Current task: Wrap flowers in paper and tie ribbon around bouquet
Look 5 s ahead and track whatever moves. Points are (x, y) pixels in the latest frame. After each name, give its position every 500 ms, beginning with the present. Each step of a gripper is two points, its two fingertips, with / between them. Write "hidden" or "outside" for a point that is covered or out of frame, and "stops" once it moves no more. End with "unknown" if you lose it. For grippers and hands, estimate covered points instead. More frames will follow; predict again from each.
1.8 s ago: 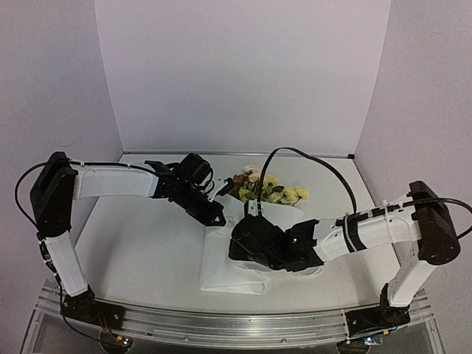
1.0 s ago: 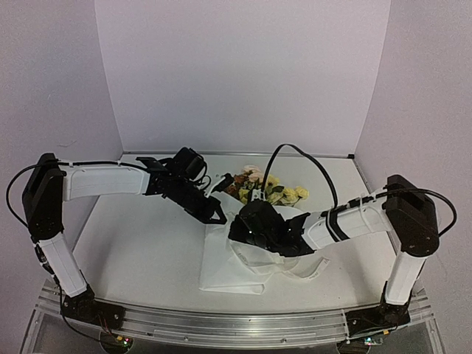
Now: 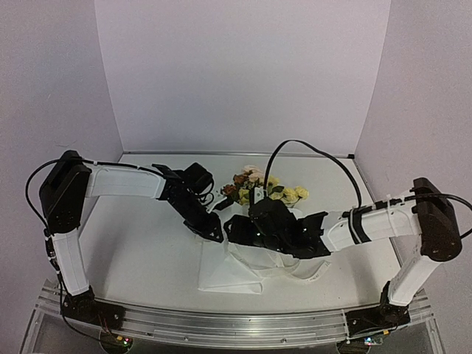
cream printed ribbon: (262, 257) (261, 257) (261, 256) (260, 256) (258, 254) (248, 245) (246, 242) (246, 239) (244, 236) (239, 236) (235, 236)
left gripper: (221, 243)/(223, 240) (222, 236)/(225, 234) (224, 229)/(227, 228) (225, 222)/(228, 222) (222, 215)/(225, 215) (212, 201)/(215, 200) (207, 196)/(210, 195) (184, 200)/(187, 199) (156, 207)/(159, 206) (137, 220)/(139, 218) (128, 225)/(130, 223)
right gripper: (228, 239)/(223, 226) (251, 244)/(247, 231) (275, 248)/(271, 235) (295, 253)/(292, 241) (297, 262)/(294, 250) (281, 283)/(276, 269) (283, 283)/(280, 275) (296, 266)/(294, 261) (312, 250)/(311, 247) (324, 249)/(323, 246) (326, 243)/(325, 240)

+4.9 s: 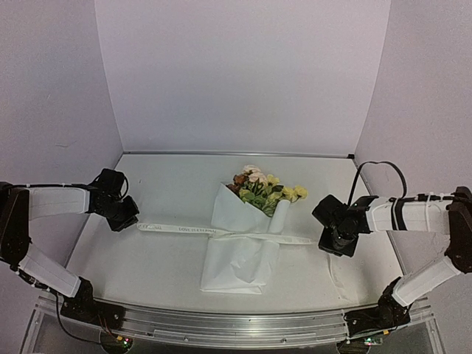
cream printed ribbon: (238, 236) (227, 235) (224, 237) (229, 236) stops
left gripper: (136, 224)/(138, 222) (107, 228)/(110, 226) (99, 233)/(101, 231) (105, 223)/(116, 207) (137, 217)/(150, 195) (175, 246)/(183, 221) (197, 246)/(200, 221) (215, 242)/(217, 219) (221, 239)/(222, 222) (222, 233)/(223, 225) (223, 230)/(224, 227)
right gripper: (319, 245)/(319, 242) (343, 236)/(342, 233) (360, 236)/(359, 234) (364, 242)/(350, 225) (331, 238)/(315, 223) (285, 255)/(272, 236) (277, 251)/(271, 236) (272, 242)/(267, 233) (266, 236)/(262, 230) (271, 245)/(263, 233) (272, 247)/(264, 232)

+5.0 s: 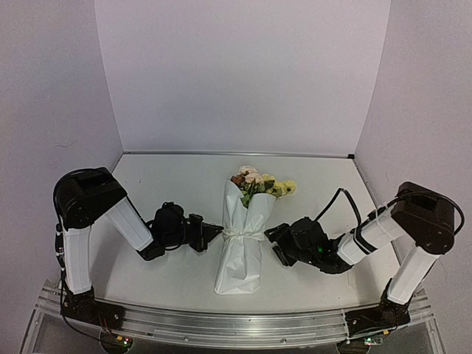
paper-wrapped flower bouquet: (246, 226) (246, 226) (245, 225) (241, 226) (237, 228) (236, 231) (235, 233) (233, 231) (227, 230) stops
cream printed ribbon: (232, 236) (233, 236) (234, 236) (234, 238) (234, 241) (235, 243) (235, 245) (237, 244) (245, 248) stops
left gripper: (223, 230)/(224, 227) (222, 233)/(224, 231) (218, 234)/(220, 232) (204, 236)/(206, 234) (191, 239)/(193, 237) (189, 241)/(190, 238) (186, 242)/(188, 239) (185, 240)/(186, 238) (186, 239)/(188, 237) (208, 237)/(210, 234) (231, 235)/(233, 232)
right gripper: (272, 248)/(264, 232) (275, 240)/(271, 232) (277, 235)/(276, 232) (287, 237)/(286, 234) (299, 239)/(298, 237) (303, 241)/(303, 239) (307, 242)/(307, 240) (311, 243)/(310, 240) (318, 242)/(315, 238) (295, 225)/(290, 217) (278, 222)/(272, 214)

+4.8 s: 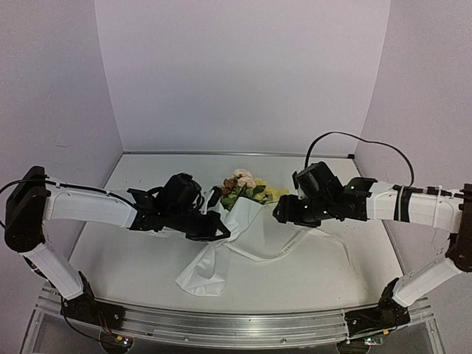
left gripper: (229, 237)/(231, 234) (237, 232)/(239, 229) (238, 230)/(240, 227) (239, 233)/(242, 230) (239, 234)/(242, 231) (238, 233)/(240, 230) (228, 216)/(230, 214) (226, 213)/(228, 210) (224, 236)/(227, 233) (223, 237)/(225, 234) (223, 242)/(225, 239)
right gripper: (279, 222)/(273, 214) (275, 221)/(270, 213) (268, 220)/(261, 213) (256, 229)/(247, 219) (245, 234)/(239, 223) (242, 233)/(239, 228) (238, 234)/(236, 231) (236, 236)/(235, 234) (241, 239)/(239, 236) (246, 242)/(245, 239) (247, 236)/(245, 233)

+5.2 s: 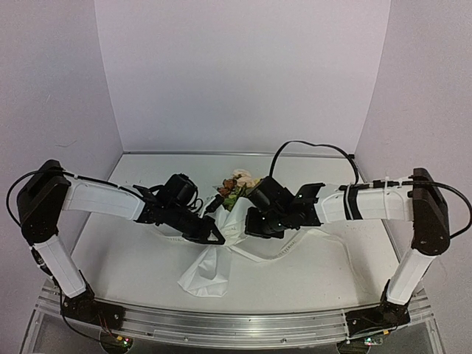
cream printed ribbon: (244, 243) (244, 243) (244, 243) (245, 242) (245, 241) (245, 241) (245, 242) (242, 242) (233, 238) (226, 235) (224, 236)
left gripper: (223, 244)/(225, 241) (221, 246)/(224, 243) (221, 246)/(224, 243) (222, 245)/(225, 242) (223, 244)/(225, 242) (223, 245)/(226, 242) (223, 244)/(226, 241) (222, 238)/(225, 234) (217, 218)/(222, 211) (212, 200)/(220, 190) (214, 206)/(221, 190)
right gripper: (246, 234)/(245, 231) (251, 243)/(250, 240) (302, 232)/(296, 228) (304, 230)/(299, 226) (301, 227)/(297, 223) (299, 225)/(295, 222) (303, 226)/(295, 221) (292, 222)/(287, 218) (257, 214)/(253, 210) (224, 207)/(221, 203) (221, 208)/(219, 204)

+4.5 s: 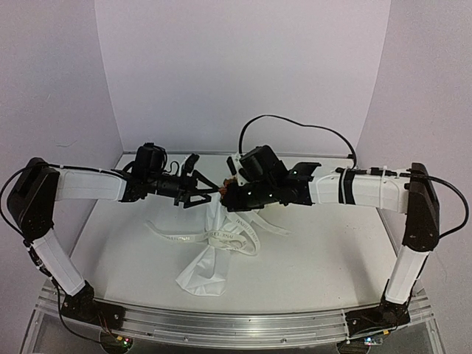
cream printed ribbon: (226, 235) (224, 236) (223, 237) (222, 237) (222, 237) (220, 235) (216, 233) (212, 232) (209, 232) stops
left gripper: (212, 200)/(220, 190) (214, 206)/(221, 190) (217, 211)/(222, 190) (220, 215)/(224, 190) (224, 212)/(226, 197) (221, 192)/(222, 186) (207, 192)/(209, 188) (196, 195)/(197, 192) (197, 188)/(198, 184) (196, 185)/(198, 181) (190, 190)/(192, 187)
right gripper: (224, 206)/(221, 203) (222, 208)/(219, 204) (219, 209)/(216, 205) (217, 210)/(214, 206) (218, 210)/(215, 206) (223, 208)/(220, 204) (217, 207)/(214, 202) (228, 225)/(224, 218) (225, 228)/(221, 221) (221, 227)/(218, 222) (226, 226)/(223, 223)

